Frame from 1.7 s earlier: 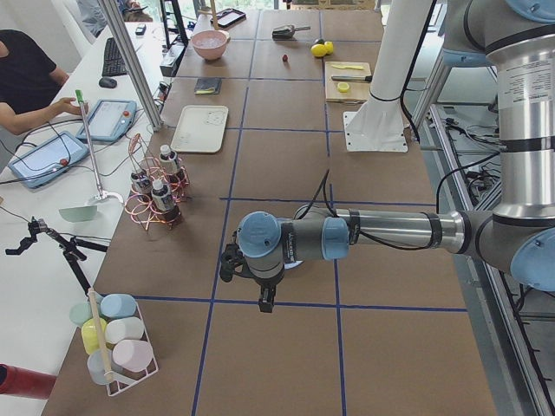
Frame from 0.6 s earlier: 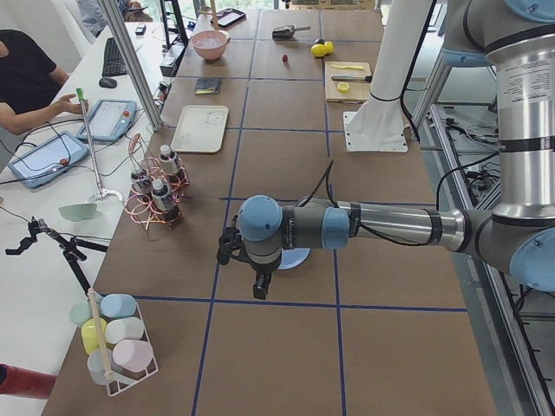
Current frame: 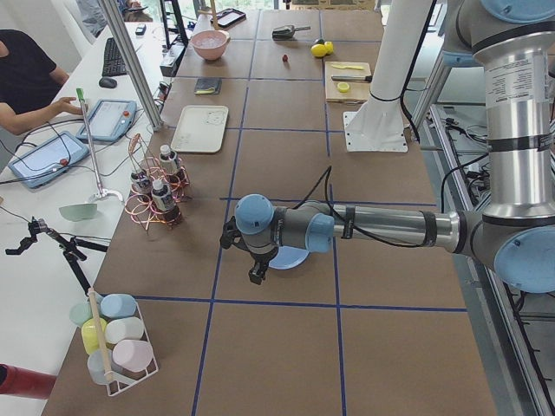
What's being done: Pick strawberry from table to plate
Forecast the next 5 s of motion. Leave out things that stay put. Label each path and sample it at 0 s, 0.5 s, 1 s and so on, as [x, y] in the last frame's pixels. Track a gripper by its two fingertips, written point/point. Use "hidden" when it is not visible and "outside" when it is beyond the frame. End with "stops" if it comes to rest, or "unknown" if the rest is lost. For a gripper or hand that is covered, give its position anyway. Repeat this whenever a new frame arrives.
blue plate: [283, 244] [283, 244] [283, 244] [283, 244] [282, 238] [282, 223] [281, 208] [281, 190] [284, 166] [286, 142] [288, 125]
robot's left gripper: [262, 278]/[275, 251] [270, 276]/[281, 252] [269, 274]/[276, 254] [266, 277]/[273, 259] [268, 276]/[274, 260] [271, 270]/[273, 265] [274, 248]/[274, 246] [272, 204]/[273, 203] [283, 158]/[283, 157] [289, 143]/[289, 142] [288, 143]/[288, 142]

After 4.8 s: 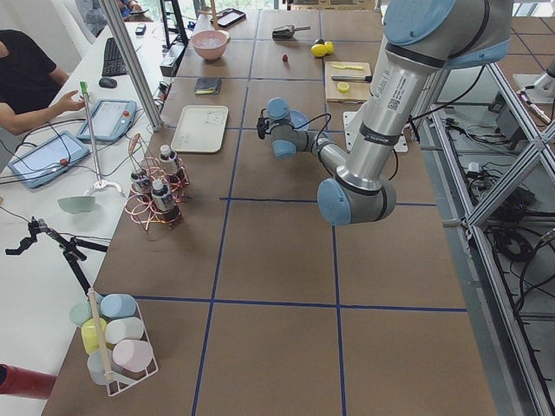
red strawberry: [284, 58] [284, 58] [284, 58] [284, 58] [284, 58] [284, 58] [284, 58] [284, 58] [284, 58] [284, 64] [284, 75]
robot's left gripper: [288, 142]/[288, 141] [289, 144]/[289, 143] [289, 143]/[289, 142] [289, 145]/[289, 138] [290, 137]/[291, 121] [289, 130]/[290, 114] stops
robot's right gripper: [288, 12]/[283, 6] [288, 13]/[284, 7] [289, 13]/[284, 7] [289, 13]/[284, 7] [290, 20]/[287, 14] [288, 42]/[287, 35] [286, 58]/[285, 50] [285, 63]/[284, 55] [283, 64]/[282, 58] [284, 62]/[284, 60] [282, 66]/[282, 64]

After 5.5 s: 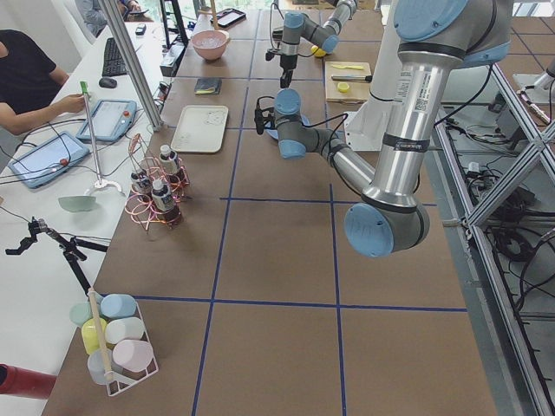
red strawberry: [284, 86] hidden hidden hidden hidden hidden hidden hidden hidden hidden [290, 125]
robot's left gripper: [284, 141]/[283, 120] [281, 148]/[279, 126] [281, 150]/[279, 128] [282, 150]/[279, 129] [282, 150]/[279, 129] [282, 150]/[279, 129] [282, 149]/[279, 128] [282, 150]/[279, 128] [280, 165]/[281, 143] [267, 204]/[275, 182] [250, 252]/[265, 230]
robot's right gripper: [281, 89]/[283, 87] [285, 116]/[287, 113] [284, 127]/[287, 123] [286, 129]/[289, 126] [287, 130]/[289, 126] [287, 131]/[289, 127] [285, 132]/[291, 122] [284, 122]/[290, 112] [286, 85]/[289, 76] [282, 48]/[282, 39] [279, 20]/[277, 13]

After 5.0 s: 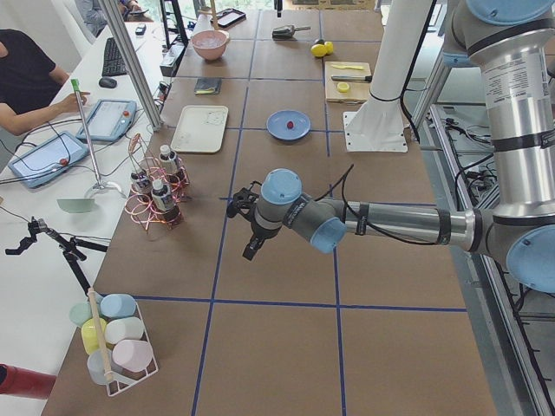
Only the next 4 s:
robot's left gripper: [250, 252]/[265, 230] [233, 276]/[248, 249] [244, 301]/[256, 271] [243, 303]/[255, 272] [243, 302]/[254, 271] [235, 296]/[244, 265] [229, 295]/[236, 264] [225, 297]/[234, 266] [228, 309]/[238, 278]
robot's right gripper: [279, 20]/[277, 13] [284, 9]/[281, 2] stops

